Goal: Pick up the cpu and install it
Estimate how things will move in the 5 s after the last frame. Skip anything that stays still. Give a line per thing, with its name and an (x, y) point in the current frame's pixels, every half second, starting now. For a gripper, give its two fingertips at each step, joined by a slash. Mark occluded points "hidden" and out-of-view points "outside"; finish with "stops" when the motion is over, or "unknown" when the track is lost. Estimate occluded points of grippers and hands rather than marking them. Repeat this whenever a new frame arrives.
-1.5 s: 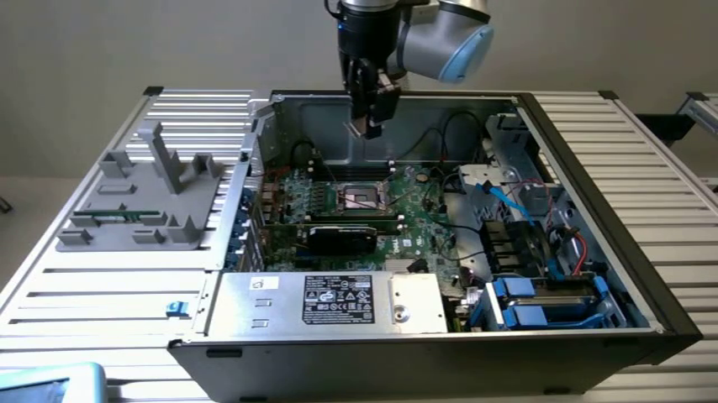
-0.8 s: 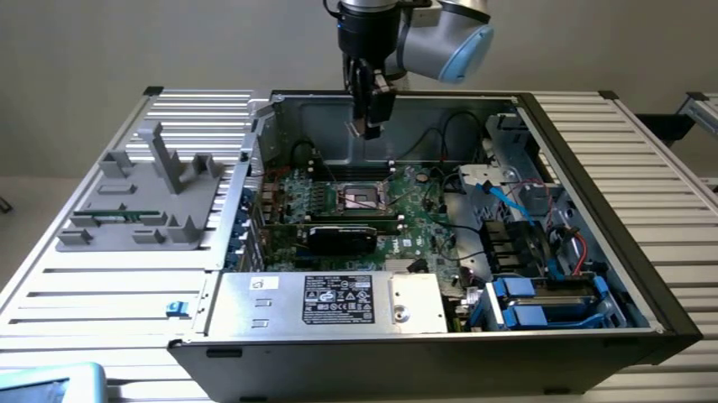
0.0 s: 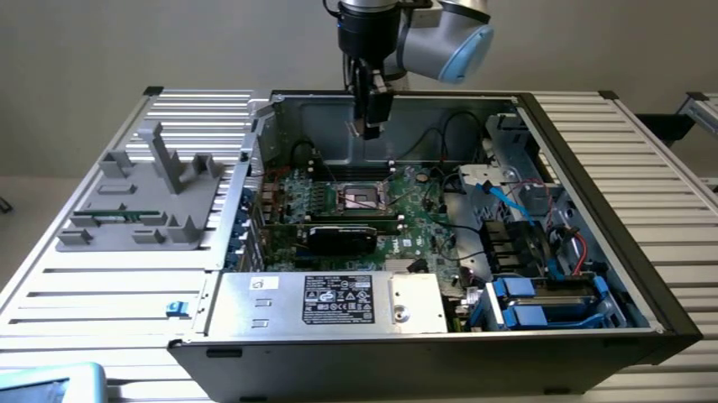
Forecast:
square CPU chip: (366, 129) (366, 129) (367, 129) (367, 129) (368, 130) (368, 132) (368, 136) (368, 139) (368, 143) (368, 147) (368, 153)
gripper: (370, 136)/(362, 118) (369, 136)/(363, 118) (369, 137)/(364, 118) (368, 137)/(365, 118) (368, 137)/(365, 118) (368, 138)/(366, 119) (368, 142)/(366, 122) (368, 146)/(366, 126) (368, 150)/(366, 131) (368, 155)/(366, 136) (367, 161)/(366, 141)

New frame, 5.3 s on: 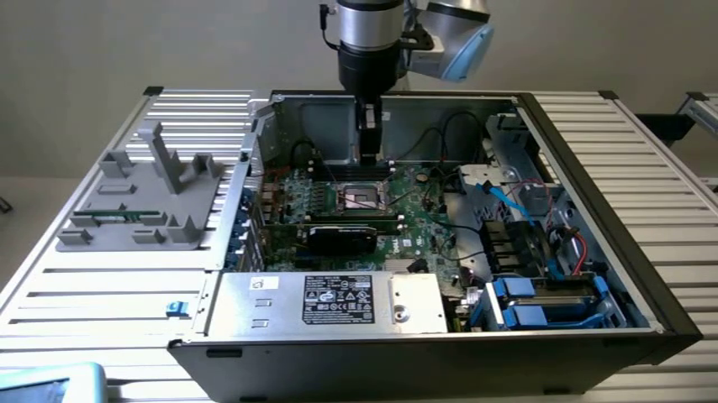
square CPU chip: (368, 156) (367, 161) (367, 166) (367, 170) (366, 174) (366, 177) (366, 179) (366, 180) stops
gripper: (367, 164)/(366, 144) (367, 169)/(366, 149) (367, 174)/(365, 153) (367, 178)/(365, 157) (367, 180)/(365, 160) (366, 183)/(365, 162) (366, 185)/(365, 164) (366, 185)/(365, 165) (367, 187)/(365, 167) stops

